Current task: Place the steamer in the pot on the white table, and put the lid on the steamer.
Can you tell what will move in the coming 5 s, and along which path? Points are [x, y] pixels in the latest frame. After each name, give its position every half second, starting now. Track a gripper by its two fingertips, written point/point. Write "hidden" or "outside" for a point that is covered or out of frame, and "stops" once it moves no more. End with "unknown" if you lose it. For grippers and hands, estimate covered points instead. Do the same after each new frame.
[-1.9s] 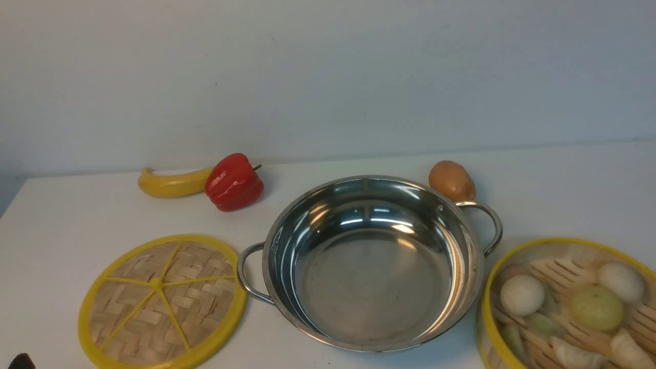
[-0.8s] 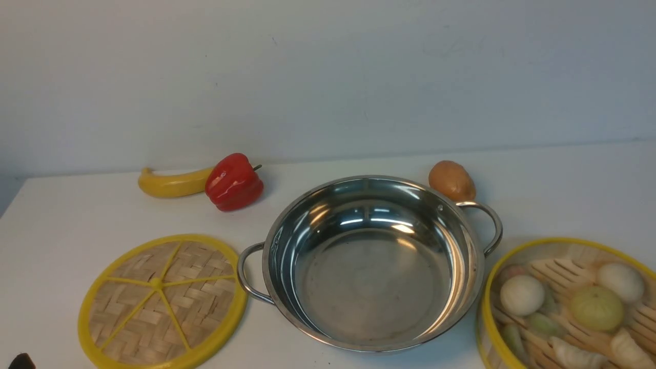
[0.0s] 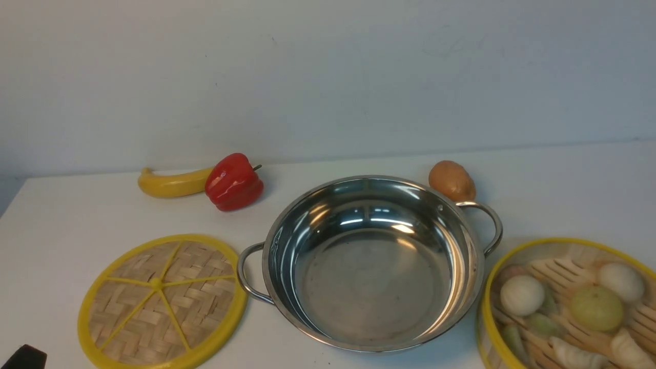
bamboo steamer with dumplings: [577, 321] [577, 321] [577, 321] [577, 321] [577, 321] [589, 326] [602, 331] [620, 319] [630, 227] [557, 132] [459, 151]
robot's left gripper: [5, 358]/[16, 342] outside outside [69, 329]/[94, 323] [72, 329]/[98, 324] stops
robot's right gripper: outside outside outside outside outside outside outside outside outside outside [507, 140]/[512, 140]

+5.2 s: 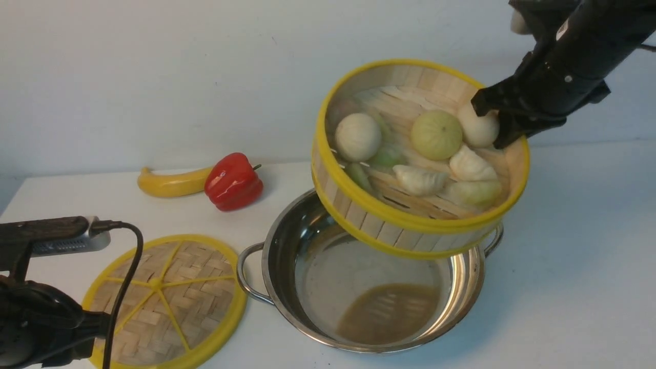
bamboo steamer with dumplings: [420, 158] [396, 202] [377, 236] [374, 249] [373, 256] [376, 261] stops
robot's left gripper: [74, 328]/[100, 323] [73, 328]/[99, 324] [72, 328]/[98, 324] [72, 328]/[98, 323] [72, 327]/[98, 323] [72, 327]/[98, 323] [72, 322]/[98, 317] [82, 294]/[106, 290] [133, 260]/[153, 257] [168, 256]/[187, 256] [156, 259]/[175, 260]
robot's right gripper: [497, 142]/[501, 142] [472, 168]/[476, 167] [446, 202]/[450, 201] [441, 218]/[445, 217] [436, 227]/[440, 225] [432, 224]/[440, 220] [422, 211]/[443, 201] [426, 100]/[452, 92] outside outside outside

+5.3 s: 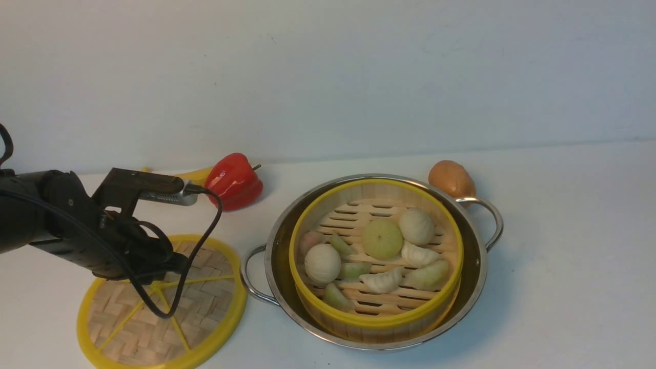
yellow-rimmed woven lid: [163, 302] [163, 302] [119, 301] [236, 200] [347, 215] [377, 230] [374, 242] [376, 245] [378, 249] stops
robot's left gripper: [154, 254]/[173, 255] [160, 269]/[179, 269] [131, 259]/[142, 261] [248, 153]/[259, 157] [362, 174]/[373, 178] [386, 182]/[397, 185] [383, 202]/[393, 205] [384, 205]/[395, 208] [392, 212]/[403, 216] stops

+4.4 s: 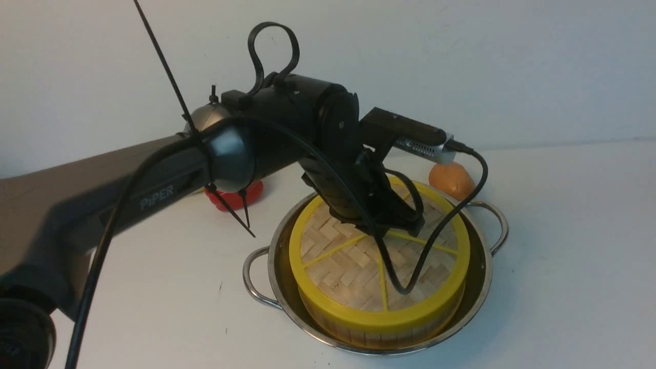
robot's left gripper: [393, 213]/[403, 217] [391, 210]/[402, 215] [376, 194]/[406, 208] [268, 75]/[272, 77] [107, 130]/[107, 130] [134, 265]/[134, 265] [125, 258]/[130, 261] outside outside outside outside

